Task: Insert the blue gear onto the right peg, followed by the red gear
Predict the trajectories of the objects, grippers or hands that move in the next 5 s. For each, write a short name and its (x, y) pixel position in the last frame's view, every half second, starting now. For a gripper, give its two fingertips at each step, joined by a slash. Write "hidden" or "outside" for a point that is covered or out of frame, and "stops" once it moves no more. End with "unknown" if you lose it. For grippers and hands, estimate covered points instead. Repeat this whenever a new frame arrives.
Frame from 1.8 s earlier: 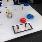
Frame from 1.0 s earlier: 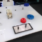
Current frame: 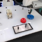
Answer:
blue gear: (31, 17) (31, 17) (31, 17) (31, 17) (32, 17) (32, 16) (33, 15) (32, 17) (31, 19) (30, 23) (29, 24)
gripper: (29, 14)/(40, 13) (26, 19)/(36, 18) (25, 21)/(35, 19) (25, 20)/(35, 19) (27, 20)/(34, 19) (28, 19)/(35, 18) (28, 18)/(35, 17) (27, 18)/(35, 18) (25, 20)/(35, 19) (22, 26)/(33, 24) (21, 28)/(31, 27)

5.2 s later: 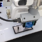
blue gear: (29, 24) (29, 22) (27, 24) (27, 24) (27, 24) (27, 24) (27, 24) (27, 24) (26, 25) (26, 26) (26, 27)
gripper: (21, 28)/(31, 27) (21, 25)/(31, 24) (18, 28)/(28, 27) (18, 28)/(28, 27) (18, 28)/(28, 27) (19, 28)/(29, 26) (19, 28)/(29, 26) (19, 27)/(29, 25) (18, 28)/(28, 27) (18, 31)/(28, 30) (18, 31)/(28, 30)

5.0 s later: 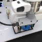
red gear: hidden (23, 20) (23, 20) (23, 20) (23, 20) (23, 20) (24, 20) (25, 19) (27, 18) (28, 18) (29, 21)
gripper: (18, 31)/(28, 30) (17, 26)/(31, 25) (17, 22)/(30, 20) (15, 21)/(28, 20) (14, 23)/(27, 22) (14, 24)/(26, 23) (16, 24)/(26, 23) (19, 23)/(24, 22) (21, 19)/(27, 19) (23, 19)/(30, 18) (24, 24)/(31, 23)

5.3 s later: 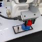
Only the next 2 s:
red gear: (29, 23) (28, 24) (28, 22) (27, 24) (27, 25)
gripper: (23, 26)/(30, 25) (22, 27)/(29, 26) (22, 25)/(29, 25) (20, 27)/(27, 26) (19, 29)/(26, 28)

